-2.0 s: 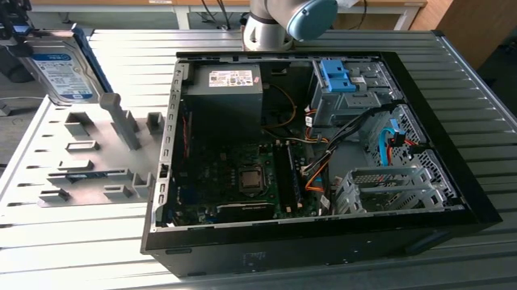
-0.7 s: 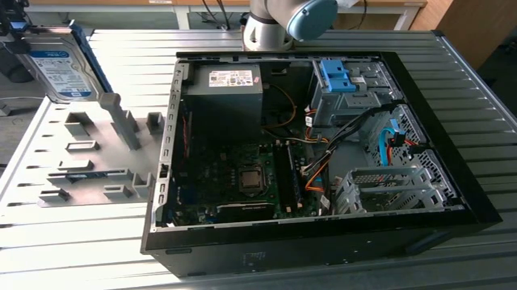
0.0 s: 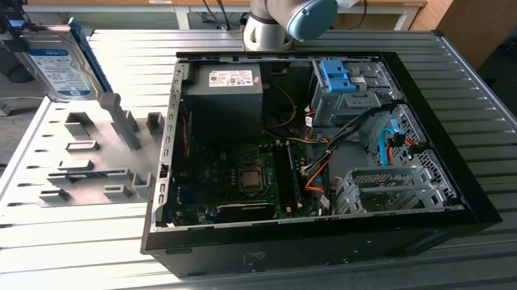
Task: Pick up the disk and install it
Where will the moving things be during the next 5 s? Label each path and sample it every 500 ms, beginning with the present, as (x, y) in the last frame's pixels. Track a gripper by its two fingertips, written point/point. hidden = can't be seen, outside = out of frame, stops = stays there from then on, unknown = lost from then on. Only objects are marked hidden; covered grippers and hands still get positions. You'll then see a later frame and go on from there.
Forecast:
hard disk in blue caddy: (63, 64) (63, 63) (62, 62) (61, 61) (60, 59) (58, 57) (57, 56) (56, 53) (54, 51) (53, 48) (51, 46)
gripper: (35, 42)/(28, 52) (34, 41)/(27, 51) (33, 40)/(26, 50) (32, 38)/(25, 48) (31, 37)/(24, 47) (30, 35)/(23, 45) (28, 32)/(20, 42) (26, 29)/(19, 39) (24, 26)/(17, 36) (23, 24)/(15, 34) (20, 21)/(12, 31)

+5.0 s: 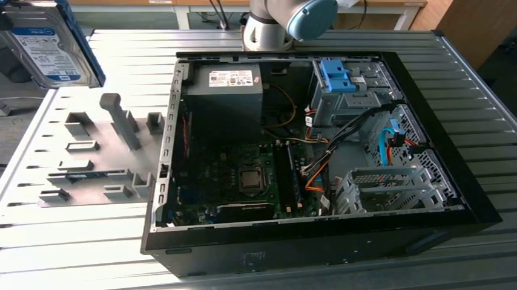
hard disk in blue caddy: (51, 46) (48, 42) (45, 38) (42, 34) (40, 30) (37, 26) (35, 23) stops
gripper: (20, 21)/(12, 31) (18, 17)/(10, 27) (14, 11)/(5, 21) (10, 6)/(1, 16) (7, 2)/outside outside outside stops

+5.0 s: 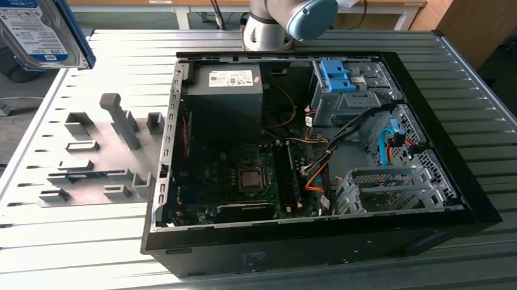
hard disk in blue caddy: (34, 22) (33, 20) (32, 18) (30, 15) (29, 13) (28, 12) (27, 11) (27, 10) (26, 10) (25, 8) (23, 6)

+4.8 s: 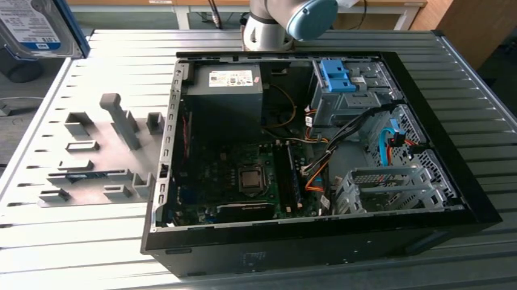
hard disk in blue caddy: (24, 7) (21, 4) (19, 1) (18, 0) (17, 0) (20, 0) (23, 0) (26, 0) (32, 0) (37, 0) (43, 0)

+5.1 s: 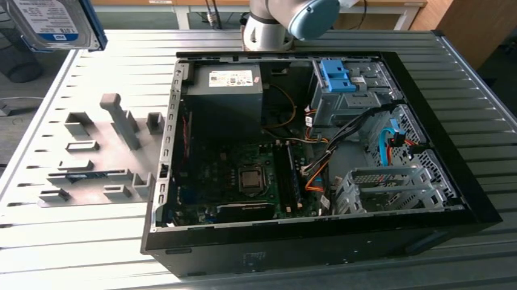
hard disk in blue caddy: (44, 0) (50, 0) (54, 0) (57, 0) (61, 0) (67, 0) (74, 0) (80, 0) (87, 0) (93, 0) (99, 0)

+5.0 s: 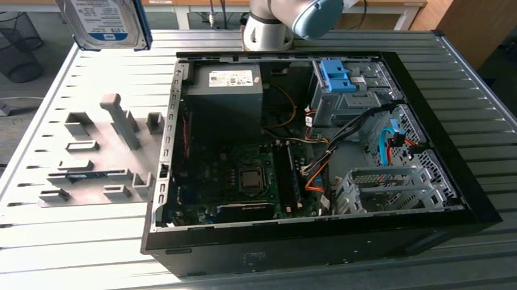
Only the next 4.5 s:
hard disk in blue caddy: (99, 0) (106, 0) (112, 0) (117, 0) (122, 0) (127, 0) (132, 0) (137, 0) (143, 0) (146, 0)

